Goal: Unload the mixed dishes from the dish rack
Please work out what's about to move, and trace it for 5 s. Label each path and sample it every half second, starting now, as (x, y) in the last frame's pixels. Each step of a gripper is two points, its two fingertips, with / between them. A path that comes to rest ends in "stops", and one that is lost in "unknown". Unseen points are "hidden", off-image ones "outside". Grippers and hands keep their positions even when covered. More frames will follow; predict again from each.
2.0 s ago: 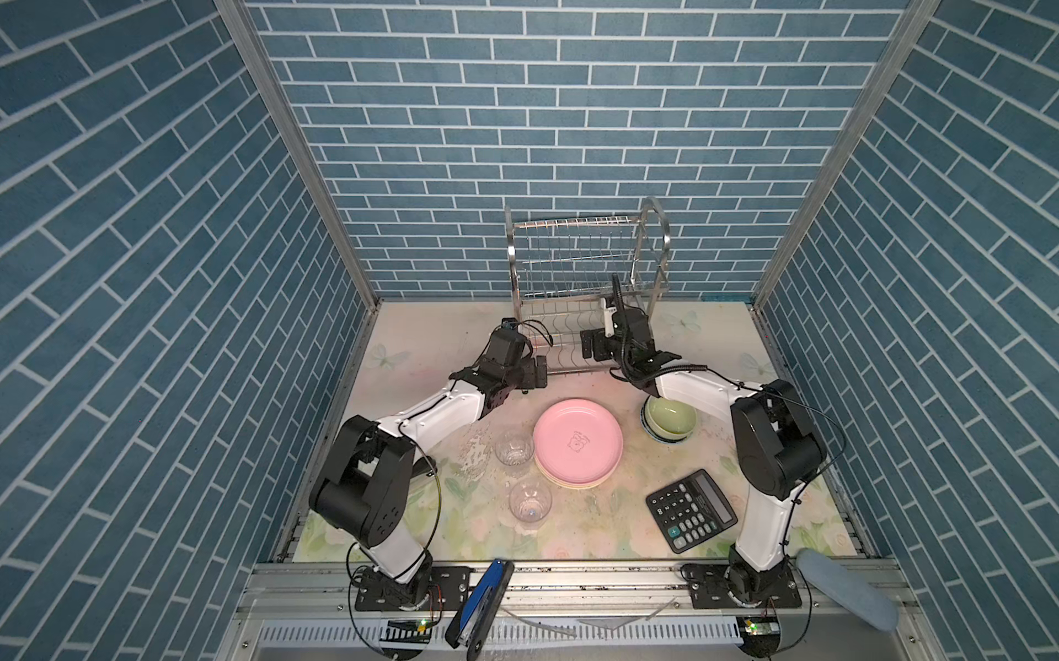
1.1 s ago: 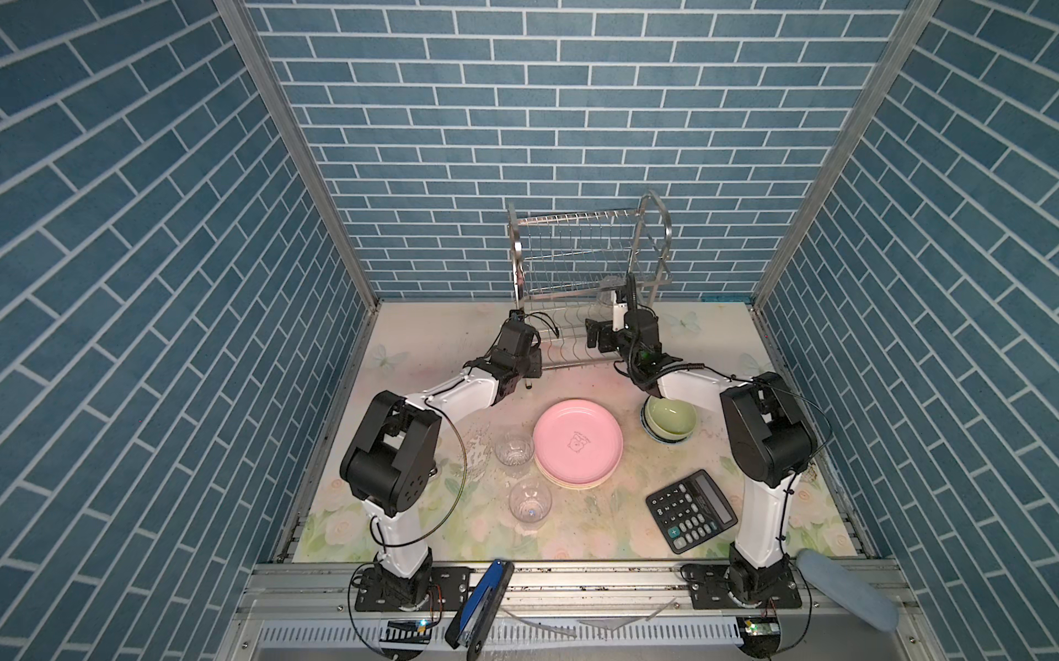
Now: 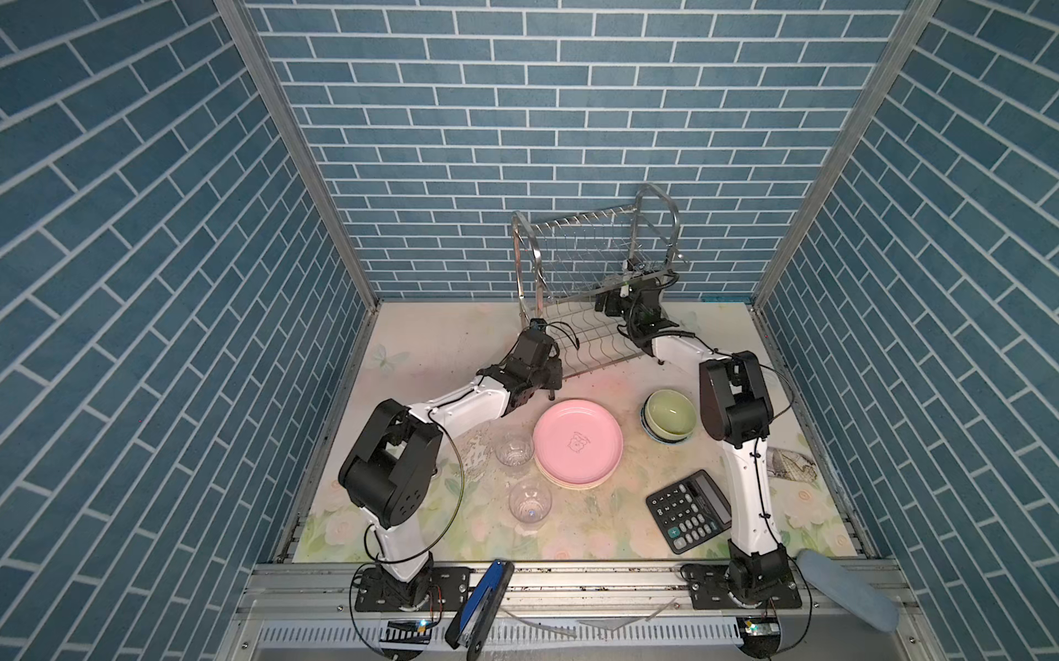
clear glass cup: (614, 286) (617, 288) (617, 288) (624, 297) (609, 314) (594, 321) (589, 330) (591, 344) (605, 368) (620, 379) (618, 380)
robot's left gripper: (551, 368)/(556, 368) (557, 375)/(563, 376) (559, 377)/(565, 378) (559, 377)/(565, 378) (539, 371)/(544, 372) (524, 366)/(529, 367) (518, 365)/(523, 365) (496, 374)/(522, 374) (481, 384)/(516, 384) (560, 413)/(594, 429) (595, 398)/(615, 410)
robot's right gripper: (597, 288)/(630, 289) (597, 301)/(629, 301) (600, 297)/(627, 297) (603, 311)/(629, 311) (577, 328)/(602, 330) (568, 324)/(588, 332) (566, 324)/(577, 336) (568, 338)/(577, 350) (590, 365)/(599, 375) (599, 376)/(606, 388) (601, 371)/(603, 385)

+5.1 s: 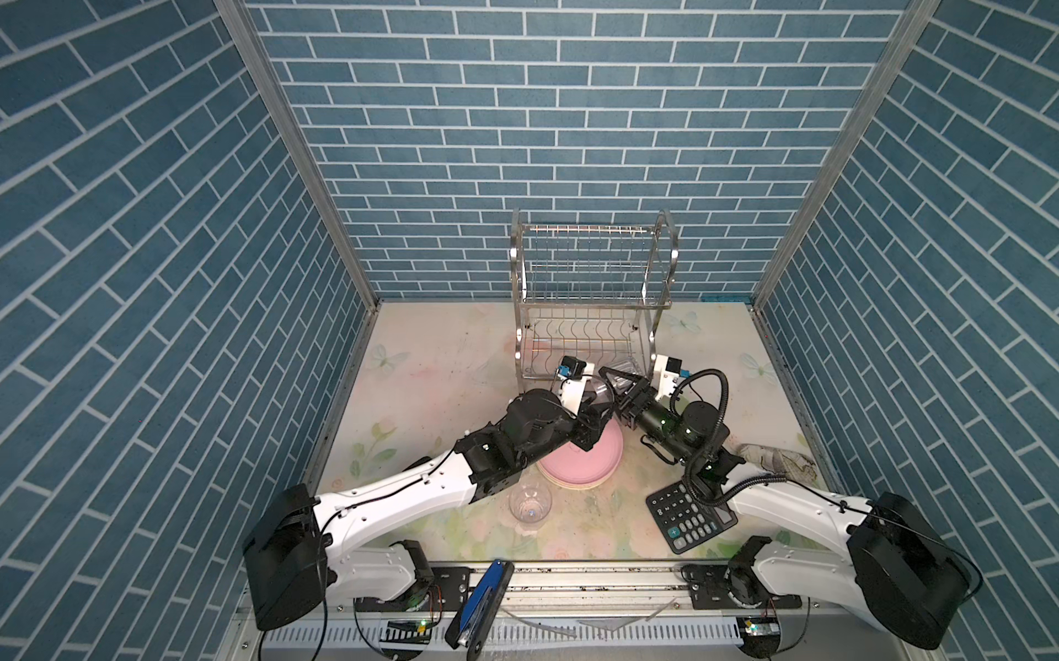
clear glass cup: (617, 380) (614, 380) (611, 380) (590, 379) hidden hidden hidden hidden hidden (579, 504) (579, 504)
robot's left gripper: (599, 396)/(616, 405) (617, 394)/(618, 395) (615, 391)/(617, 392) (593, 397)/(595, 398) (577, 473)/(578, 475) (586, 517)/(587, 518) (587, 529)/(588, 530) (589, 528)/(590, 530) (585, 520)/(593, 533) (585, 473)/(608, 501) (517, 418)/(561, 446)
robot's right gripper: (601, 371)/(603, 385) (599, 365)/(595, 381) (599, 363)/(593, 383) (635, 366)/(644, 381) (664, 381)/(688, 398) (661, 385)/(687, 402) (666, 384)/(692, 401) (667, 384)/(692, 401) (668, 385)/(694, 403) (668, 387)/(696, 405) (672, 384)/(711, 398)

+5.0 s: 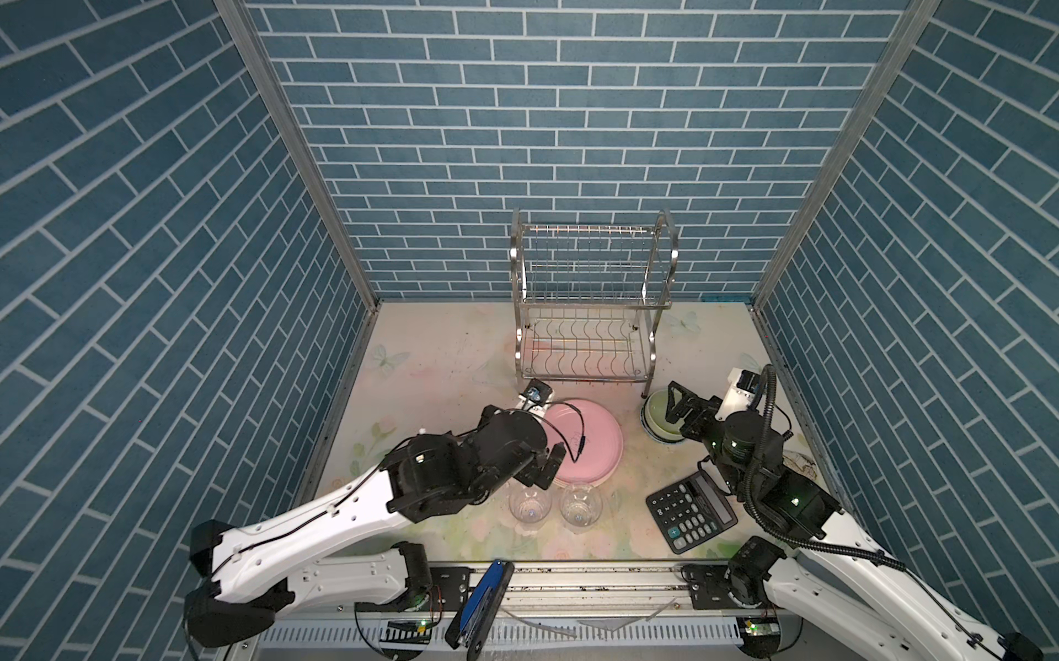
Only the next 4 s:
robot's left gripper: (516, 418)/(561, 446) (435, 393)/(487, 399) (413, 391)/(463, 390) (408, 395)/(452, 395) (410, 398)/(453, 399) (414, 391)/(455, 392) (413, 387)/(454, 387) stops
robot's right gripper: (672, 384)/(711, 398) (685, 388)/(735, 394) (707, 389)/(757, 398) (714, 398)/(762, 408) (729, 400)/(775, 415) (729, 404)/(774, 418) (729, 391)/(772, 406) (709, 392)/(751, 401) (707, 391)/(748, 398)

